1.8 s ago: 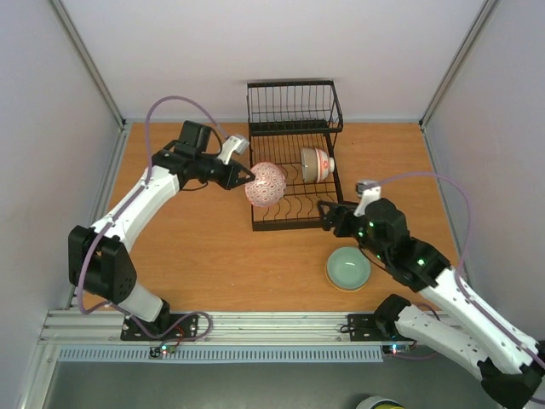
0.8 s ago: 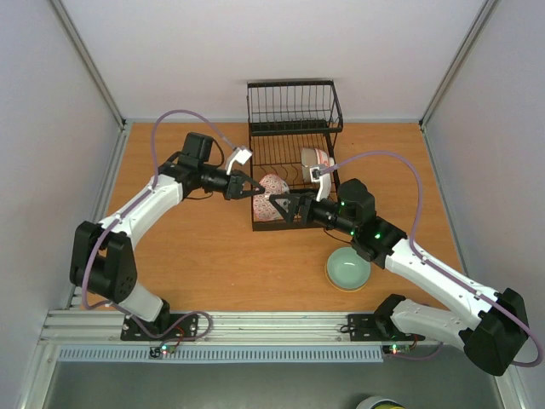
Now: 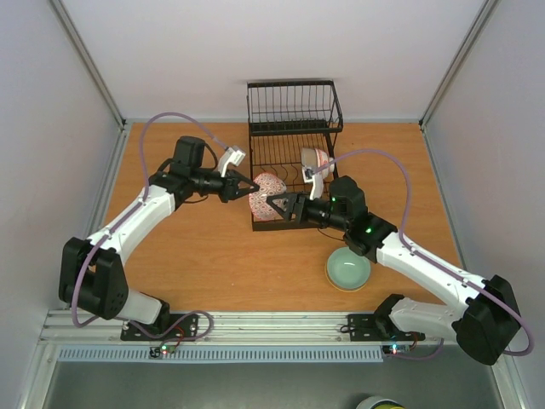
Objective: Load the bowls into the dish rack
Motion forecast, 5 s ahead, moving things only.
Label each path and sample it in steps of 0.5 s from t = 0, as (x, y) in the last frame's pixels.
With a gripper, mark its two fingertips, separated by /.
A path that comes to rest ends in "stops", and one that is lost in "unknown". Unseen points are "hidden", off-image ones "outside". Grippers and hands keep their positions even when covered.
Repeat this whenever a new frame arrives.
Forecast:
white bowl with dark motifs and pink patterned interior: (268, 196) (276, 183) hidden hidden hidden hidden hidden (292, 166) stops
left gripper: (259, 187)/(259, 189) (255, 187)/(253, 191) (249, 183)/(245, 187) (247, 182)/(242, 186) (249, 183)/(244, 188) (250, 185)/(245, 189) (251, 186)/(246, 190) (258, 193)/(253, 198) (263, 198)/(257, 202) (265, 201)/(259, 204) (265, 202)/(260, 205)
right gripper: (267, 199)/(277, 210) (270, 184)/(278, 198) (271, 174)/(274, 190) (272, 168)/(273, 186) (274, 167)/(274, 185) (269, 169)/(273, 186) (274, 166)/(278, 184) (321, 183)/(318, 203) (351, 234)/(349, 251) (356, 260)/(359, 272) (356, 267)/(360, 273)

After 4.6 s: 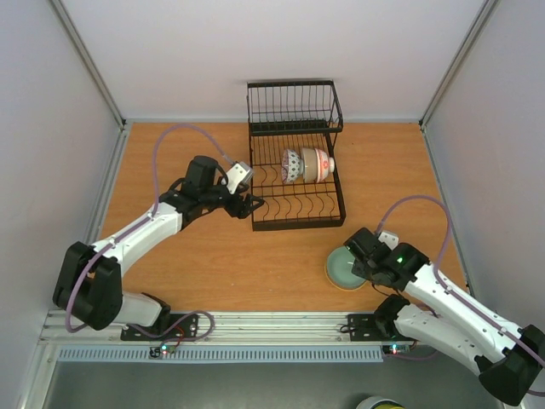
pale green bowl: (348, 268) (346, 264) (339, 245) (302, 219) (278, 206) (270, 208) (270, 221) (266, 220) (265, 218) (267, 208) (270, 195)
right gripper: (355, 265)/(360, 275) (356, 268)/(360, 272) (351, 251)/(355, 256) (313, 224)/(317, 229) (290, 208)/(293, 212) (284, 206)/(288, 214) (276, 203)/(285, 220) (267, 215)/(279, 231) (263, 217)/(276, 232) (263, 206)/(274, 220) (264, 194)/(273, 207)

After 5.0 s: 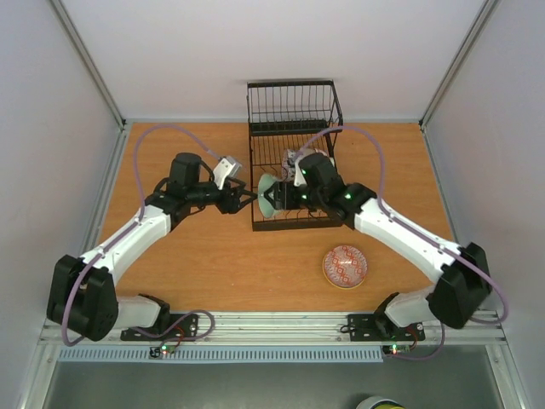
pale green bowl: (270, 195) (269, 167) hidden hidden hidden hidden hidden (279, 166) stops
left gripper: (257, 195)/(254, 199) (249, 185)/(244, 189) (249, 185)/(244, 189) (249, 185)/(244, 189) (249, 185)/(244, 189) (249, 185)/(244, 189) (249, 185)/(244, 189) (249, 185)/(244, 189) (250, 186)/(245, 190) stops
right gripper: (264, 193)/(273, 207) (260, 160)/(265, 178) (256, 156)/(261, 173) (260, 161)/(263, 178) (264, 171)/(267, 190) (266, 170)/(267, 189) (266, 168)/(267, 187) (258, 169)/(260, 188) (269, 179)/(275, 197) (298, 196)/(306, 214) (321, 256)/(319, 272)

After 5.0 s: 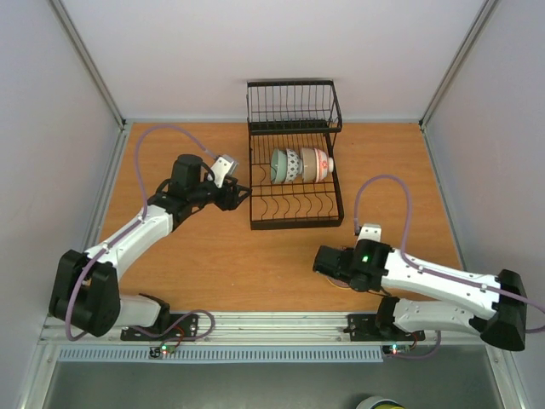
blue zigzag bowl with red patterned interior: (345, 267) (345, 267) (345, 267) (344, 266) (342, 262) (310, 236) (283, 214) (257, 202) (256, 202) (257, 208) (256, 210)
right gripper: (320, 256)/(318, 272) (326, 265)/(323, 279) (327, 268)/(323, 277) (328, 269)/(324, 274) (326, 266)/(322, 270) (297, 245)/(293, 249) (283, 224)/(281, 229) (264, 213)/(267, 217) (266, 209)/(270, 217) (267, 204)/(274, 222) (260, 217)/(273, 232)

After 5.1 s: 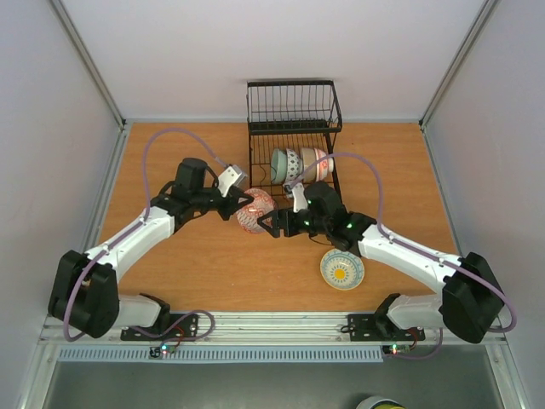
blue zigzag bowl with red patterned interior: (255, 210) (256, 210) (256, 209) (262, 192) (262, 168) hidden hidden hidden hidden (267, 170) (267, 170)
left gripper: (254, 198)/(253, 200) (257, 199)/(256, 201) (256, 196)/(256, 199) (252, 190)/(254, 200) (249, 187)/(243, 192) (247, 184)/(241, 188) stops
right gripper: (258, 220)/(272, 234) (254, 214)/(270, 230) (256, 211)/(271, 226) (258, 195)/(269, 211) (253, 166)/(260, 182) (249, 158)/(253, 176) (245, 162)/(250, 179) (249, 168)/(253, 185) (255, 179)/(257, 197) (255, 176)/(256, 195) (255, 175)/(256, 193)

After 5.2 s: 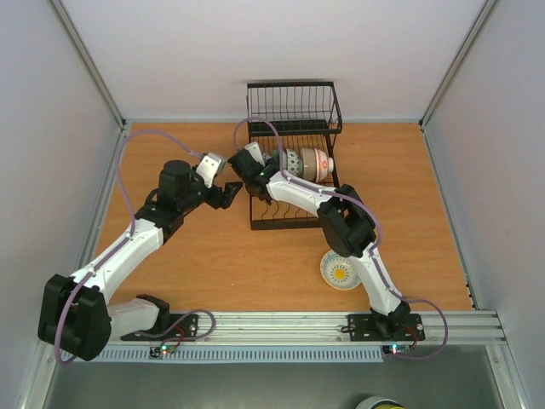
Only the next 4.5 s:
blue and white bowl with yellow sun centre: (342, 269) (342, 269) (342, 269) (342, 269) (342, 269) (342, 269) (335, 265) (315, 247) (284, 225) (270, 217)
left gripper: (244, 182)/(238, 187) (245, 183)/(239, 187) (245, 183)/(240, 187) (247, 183)/(241, 187) (248, 182)/(242, 187) (248, 183)/(242, 187) (249, 185)/(243, 189) (263, 201)/(256, 205) (271, 221)/(266, 225) (264, 208)/(263, 211)
right gripper: (255, 174)/(256, 193) (251, 176)/(255, 195) (245, 181)/(251, 198) (284, 202)/(290, 220) (345, 250)/(350, 267) (339, 270)/(344, 283) (339, 275)/(343, 281) (321, 258)/(324, 263) (294, 238)/(297, 243) (281, 231)/(284, 239)

